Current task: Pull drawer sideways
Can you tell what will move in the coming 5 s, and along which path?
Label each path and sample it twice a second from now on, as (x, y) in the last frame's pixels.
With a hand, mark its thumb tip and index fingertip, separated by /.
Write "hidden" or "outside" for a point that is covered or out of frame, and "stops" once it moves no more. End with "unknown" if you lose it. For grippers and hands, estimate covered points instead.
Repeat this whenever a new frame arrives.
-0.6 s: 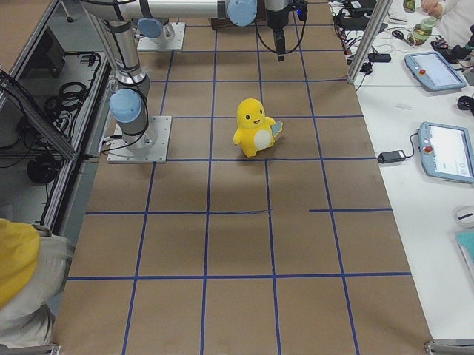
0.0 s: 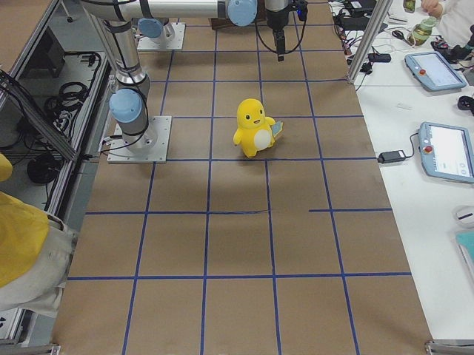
black smartphone: hidden hidden hidden hidden hidden hidden hidden hidden (62, 169) (55, 176) (47, 184)
human hand on the left: outside outside (35, 328)/(27, 335) outside outside outside outside outside (68, 161)/(73, 165) (61, 170)/(66, 173) (53, 178)/(59, 182)

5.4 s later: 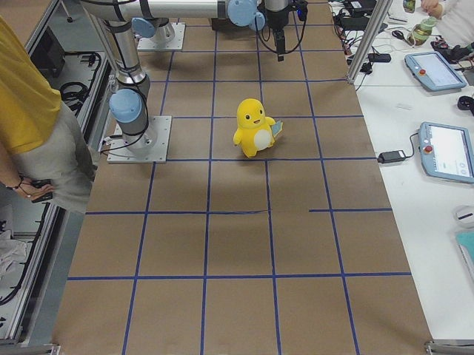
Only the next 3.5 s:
black smartphone: (41, 191) (38, 176) (35, 161) (31, 156) (27, 154) stops
human hand on the left: (47, 185)/(53, 189) (41, 168)/(48, 171) (35, 151)/(42, 154) (30, 145)/(37, 148) (27, 142)/(33, 146) stops

